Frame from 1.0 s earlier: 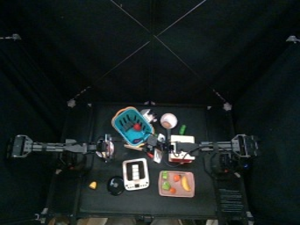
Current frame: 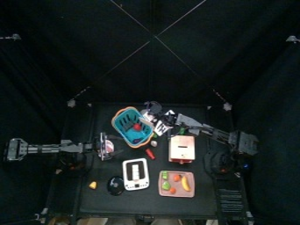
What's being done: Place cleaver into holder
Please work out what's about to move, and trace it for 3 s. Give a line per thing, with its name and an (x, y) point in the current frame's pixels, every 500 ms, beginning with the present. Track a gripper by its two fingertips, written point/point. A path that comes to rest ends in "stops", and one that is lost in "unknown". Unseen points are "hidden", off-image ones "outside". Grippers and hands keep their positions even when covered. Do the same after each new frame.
right gripper: (142, 131)/(143, 120) (143, 128)/(144, 118) (143, 126)/(145, 116) (143, 123)/(146, 115) stops

